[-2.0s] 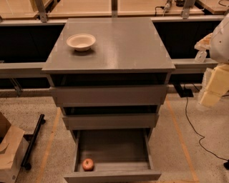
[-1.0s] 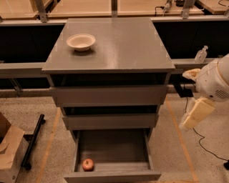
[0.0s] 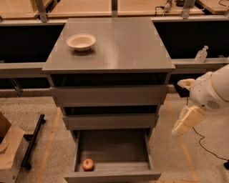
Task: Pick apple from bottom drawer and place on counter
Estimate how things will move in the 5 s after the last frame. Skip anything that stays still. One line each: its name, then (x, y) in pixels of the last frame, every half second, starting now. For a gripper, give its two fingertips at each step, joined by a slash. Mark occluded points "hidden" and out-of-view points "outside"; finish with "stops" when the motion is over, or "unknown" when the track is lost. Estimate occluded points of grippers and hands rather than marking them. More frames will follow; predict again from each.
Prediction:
robot gripper: (174, 134)/(178, 83) (157, 144)/(165, 100) (151, 147)/(160, 105) (145, 149)/(154, 110) (139, 154)/(148, 117) (135, 157)/(144, 121) (133, 158)/(142, 123) (124, 158)/(132, 126) (114, 162)/(122, 132) (110, 162)/(118, 133) (107, 162)/(115, 134)

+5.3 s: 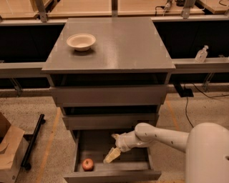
red apple: (88, 165) (88, 165) (88, 165) (88, 165) (88, 165) (88, 165) (88, 165) (87, 163) (86, 159) (86, 159) (88, 158)
robot gripper: (105, 162)/(112, 135) (100, 162)/(107, 137) (98, 163)/(106, 138) (97, 163)/(105, 139) (92, 163)/(101, 139) (88, 165)/(97, 141) (84, 167)/(94, 144) (84, 168)/(92, 148) (83, 165)/(89, 153) (84, 165)/(89, 153) (85, 164)/(91, 153)

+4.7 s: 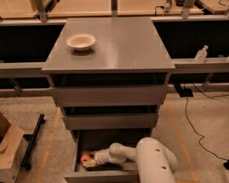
red apple: (86, 159) (89, 157) (96, 157) (107, 153) (122, 145) (122, 146) (122, 146) (125, 141) (128, 135) (130, 127) (132, 119)
robot gripper: (84, 165)/(89, 153) (86, 164)/(91, 153) (93, 165)/(98, 153) (106, 160)/(110, 148) (122, 152)/(125, 140) (122, 152)/(124, 140) (123, 153)/(125, 140) (126, 148)/(127, 134) (129, 144)/(129, 127) (130, 136)/(131, 118) (133, 128)/(134, 111)

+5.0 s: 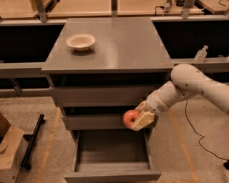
red apple: (132, 119) (139, 103) (143, 86) (141, 83) (143, 73) (146, 58) (147, 44) (147, 41) (143, 42) (140, 45) (138, 48)
robot gripper: (133, 128)/(134, 111) (139, 113)/(140, 94) (143, 96)/(144, 77) (141, 93)/(143, 74) (142, 83)/(145, 64) (145, 67)/(148, 49) (145, 54)/(150, 36) (144, 50)/(150, 34) (140, 50)/(146, 35) (137, 53)/(144, 39) (135, 55)/(142, 42)

